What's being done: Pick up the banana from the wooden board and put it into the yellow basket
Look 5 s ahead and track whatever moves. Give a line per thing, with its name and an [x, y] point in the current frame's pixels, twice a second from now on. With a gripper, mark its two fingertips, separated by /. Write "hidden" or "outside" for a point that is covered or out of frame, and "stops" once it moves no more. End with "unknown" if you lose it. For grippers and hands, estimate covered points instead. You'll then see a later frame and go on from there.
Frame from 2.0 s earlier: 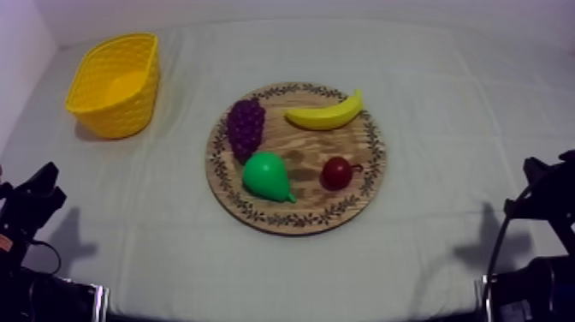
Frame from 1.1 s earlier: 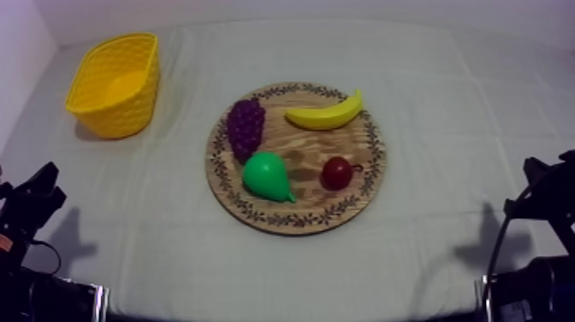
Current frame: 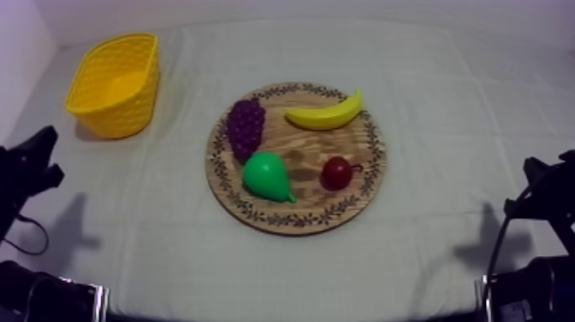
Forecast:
yellow banana: [325, 114] [325, 114] [325, 114] [325, 114] [325, 114] [325, 114] [325, 114] [325, 114] [325, 114] [325, 114] [315, 102]
robot's left gripper: [55, 130]/[55, 130] [107, 41]/[107, 41] [248, 0]/[248, 0] [291, 64]/[291, 64] [284, 96]/[286, 99] [261, 90]/[281, 112] [261, 71]/[295, 117] [278, 72]/[304, 117] [306, 80]/[326, 121] [318, 93]/[336, 125] [315, 109]/[329, 130]

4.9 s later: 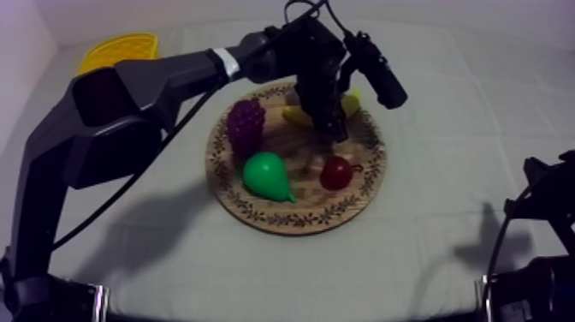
yellow banana: [323, 112] [293, 73] [208, 32] [122, 41] [110, 84] [114, 87] stops
robot's left gripper: [314, 107]/[329, 131] [306, 85]/[319, 101] [214, 17]/[231, 29] [120, 38]/[138, 44] [113, 86]/[131, 90] [117, 85]/[136, 88] [112, 82]/[133, 85] [124, 63]/[133, 63] [101, 78]/[102, 78] [57, 138]/[57, 138] [63, 175]/[63, 175]

